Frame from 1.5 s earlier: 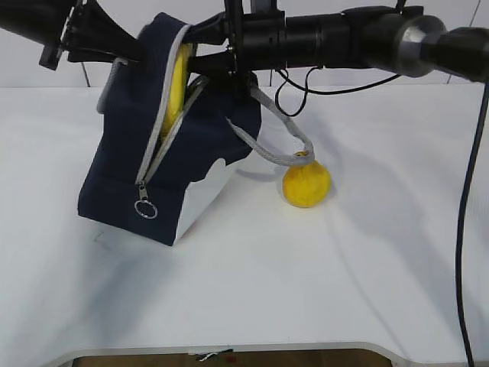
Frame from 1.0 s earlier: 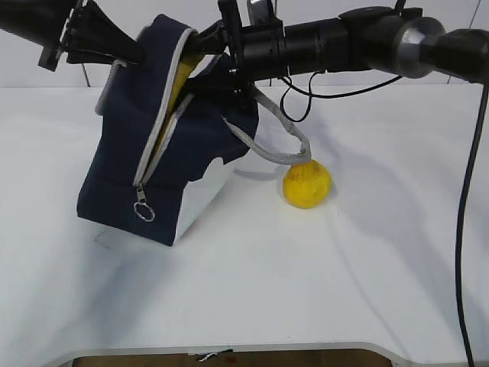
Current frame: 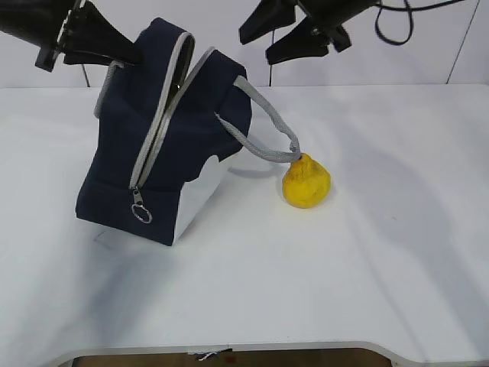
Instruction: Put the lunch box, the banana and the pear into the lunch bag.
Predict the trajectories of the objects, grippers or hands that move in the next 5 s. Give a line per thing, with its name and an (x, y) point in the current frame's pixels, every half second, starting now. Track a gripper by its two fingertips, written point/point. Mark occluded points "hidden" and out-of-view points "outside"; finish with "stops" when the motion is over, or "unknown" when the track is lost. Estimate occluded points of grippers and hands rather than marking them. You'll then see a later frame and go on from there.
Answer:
navy and white lunch bag: (160, 138) (153, 137) (145, 137) (139, 136) (139, 136) (139, 136) (139, 136) (139, 136) (144, 132) stops
yellow pear: (306, 183) (306, 183) (306, 183) (306, 183) (306, 183) (305, 183) (300, 159) (308, 87) (215, 31) (158, 59) hidden
robot's left gripper: (138, 61)/(138, 60) (104, 56)/(104, 56) (89, 64)/(89, 63) (89, 64)/(89, 64) (89, 64)/(89, 64) (89, 64)/(89, 64) (89, 64)/(89, 64) (89, 64)/(89, 64) (93, 55)/(93, 55) (95, 49)/(95, 49) (95, 49)/(95, 49)
robot's right gripper: (246, 39)/(270, 58) (325, 77)/(355, 77) (297, 133)/(326, 125) (289, 162)/(315, 151) (286, 168)/(311, 157) (288, 171)/(309, 162) (292, 159)/(305, 153) (308, 69)/(323, 61) outside (162, 38)/(176, 47) (150, 36)/(179, 57)

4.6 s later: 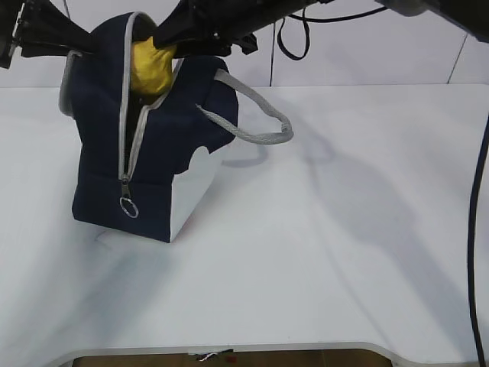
navy and white lunch bag: (148, 130) (146, 129) (146, 129) (146, 130) (143, 131) (140, 132) (139, 133) (139, 133) (141, 134) (160, 133) (212, 124)
yellow pear: (150, 67) hidden hidden hidden hidden hidden hidden hidden hidden (157, 119) (201, 119)
robot's left gripper: (95, 49)/(95, 49) (95, 49)/(95, 49) (95, 50)/(95, 49) (94, 53)/(94, 52) (93, 55)/(93, 55) (93, 55)/(93, 55) (93, 55)/(93, 55) (93, 55)/(93, 55) (93, 55)/(93, 55) (119, 60)/(120, 59) (178, 60)/(178, 60)
robot's right gripper: (159, 38)/(175, 48) (154, 39)/(183, 60) (214, 68)/(247, 77) (214, 91)/(247, 97) (173, 84)/(204, 104) (179, 89)/(211, 106) (188, 58)/(221, 72) (188, 53)/(221, 67) (192, 65)/(205, 72) (201, 84)/(204, 85) (268, 39)/(270, 39)

